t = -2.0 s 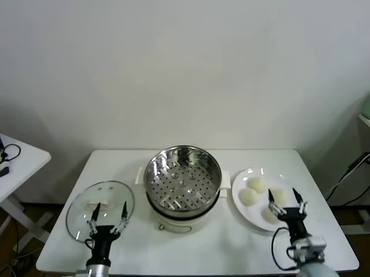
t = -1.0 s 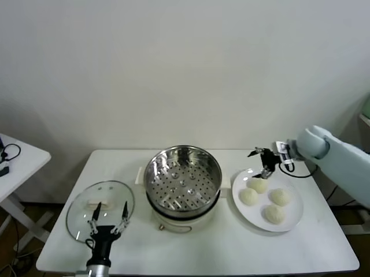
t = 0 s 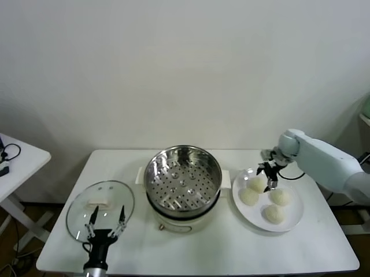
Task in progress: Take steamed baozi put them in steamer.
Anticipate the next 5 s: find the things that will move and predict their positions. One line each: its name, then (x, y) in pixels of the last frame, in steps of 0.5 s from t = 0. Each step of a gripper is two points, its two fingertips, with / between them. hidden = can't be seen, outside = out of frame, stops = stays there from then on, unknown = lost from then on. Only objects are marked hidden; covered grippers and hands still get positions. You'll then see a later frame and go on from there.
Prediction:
white steamed baozi: (257, 185) (256, 182) (240, 148) (222, 146) (205, 155) (188, 163) (184, 165) stops
robot's right gripper: (256, 177)/(263, 194) (255, 176)/(259, 186) (232, 135)/(240, 145) (192, 146)/(205, 153) (179, 160)/(192, 164) (175, 163)/(193, 169) (205, 140)/(221, 156) (250, 161)/(256, 182) (256, 183)/(258, 203) (249, 187)/(250, 205) (248, 187)/(249, 197)

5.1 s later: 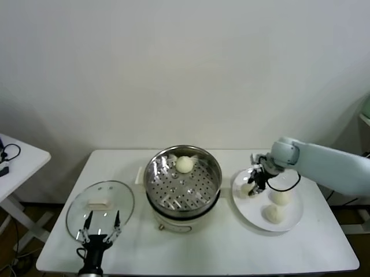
white steamed baozi: (248, 190) (215, 166) (186, 161) (171, 174) (167, 178) stops
white steamed baozi: (274, 214) (274, 214) (274, 214) (274, 214) (274, 214) (274, 214) (274, 214) (274, 214) (274, 214) (271, 203) (242, 165)
robot's left gripper: (93, 211)/(118, 210) (98, 211)/(123, 211) (100, 211)/(126, 212) (100, 212)/(126, 212) (102, 212)/(127, 213) (107, 212)/(132, 214) (106, 214)/(131, 216) (106, 217)/(130, 218) stops
robot's right gripper: (248, 181)/(250, 192) (221, 146)/(223, 159) (179, 158)/(182, 173) (166, 170)/(168, 185) (163, 168)/(167, 188) (211, 155)/(219, 176) (260, 181)/(270, 202) (271, 198)/(280, 219) (270, 206)/(278, 225) (267, 201)/(273, 213) (238, 155)/(250, 167)

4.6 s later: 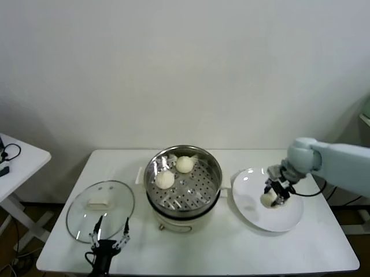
white steamed baozi: (269, 199) (235, 156) (199, 181) (185, 195) (180, 198) stops
white steamed baozi: (280, 197) (280, 197) (280, 197) (280, 197) (280, 197) (280, 197) (280, 197) (280, 197) (281, 197) (280, 191) (250, 154)
robot's right gripper: (264, 193)/(271, 206) (227, 153)/(240, 165) (192, 178)/(206, 186) (176, 194)/(190, 200) (174, 185)/(197, 195) (237, 158)/(255, 176) (276, 177)/(287, 198) (286, 186)/(294, 206) (280, 188)/(287, 208) (279, 186)/(284, 200) (254, 148)/(259, 162)

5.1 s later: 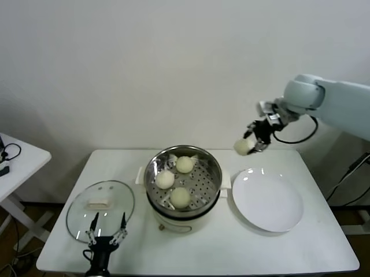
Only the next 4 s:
white steamed baozi: (244, 147) (208, 160) (205, 168) (201, 176) (200, 181) stops
robot's right gripper: (244, 142)/(249, 157) (209, 152)/(214, 168) (200, 170)/(205, 186) (199, 168)/(204, 189) (204, 145)/(203, 167) (235, 131)/(224, 150) (256, 132)/(239, 146) (281, 167)/(260, 172) (297, 196)/(274, 196)

